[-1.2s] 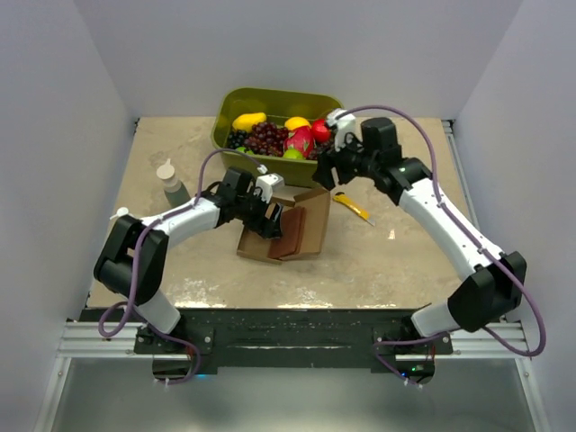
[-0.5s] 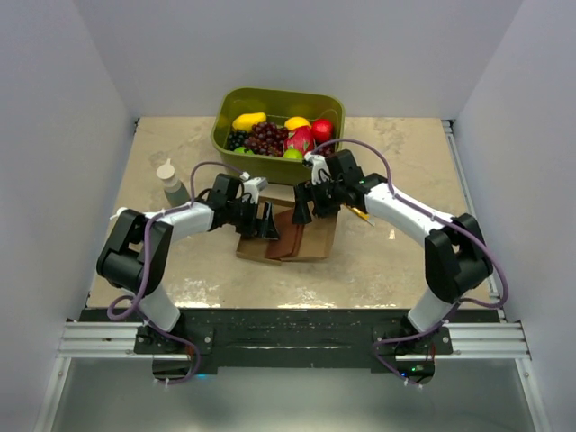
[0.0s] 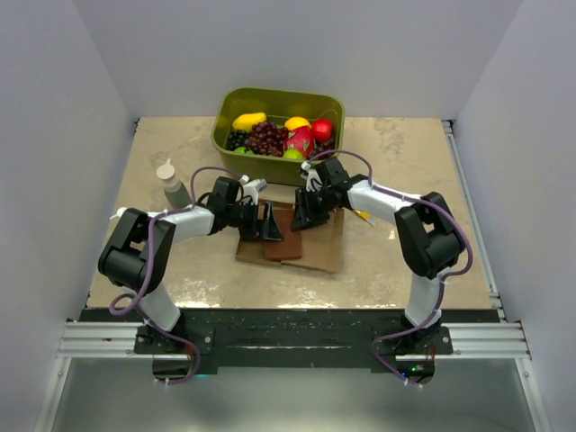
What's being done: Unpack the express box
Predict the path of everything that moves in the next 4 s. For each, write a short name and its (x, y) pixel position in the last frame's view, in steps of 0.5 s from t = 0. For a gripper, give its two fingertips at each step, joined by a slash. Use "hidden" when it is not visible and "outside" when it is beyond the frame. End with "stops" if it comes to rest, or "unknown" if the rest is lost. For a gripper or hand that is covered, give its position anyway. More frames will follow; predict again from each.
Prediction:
reddish-brown rectangular pad: (284, 234) (282, 235) (282, 235) (282, 235) (299, 224) (376, 187) (403, 207) (404, 218) (400, 223)
robot's left gripper: (267, 236)/(283, 238) (266, 236)/(281, 238) (271, 234)/(274, 234) (273, 230)/(273, 230) (270, 220)/(276, 219) (269, 207)/(276, 208) (272, 216)/(279, 220) (265, 218)/(275, 227) (246, 144)/(267, 164)
robot's right gripper: (292, 228)/(300, 228) (289, 221)/(301, 220) (285, 223)/(299, 222) (283, 222)/(294, 221) (301, 210)/(303, 210) (393, 178)/(395, 179) (422, 199)/(424, 200) (411, 207)/(429, 209) (422, 170)/(460, 162)

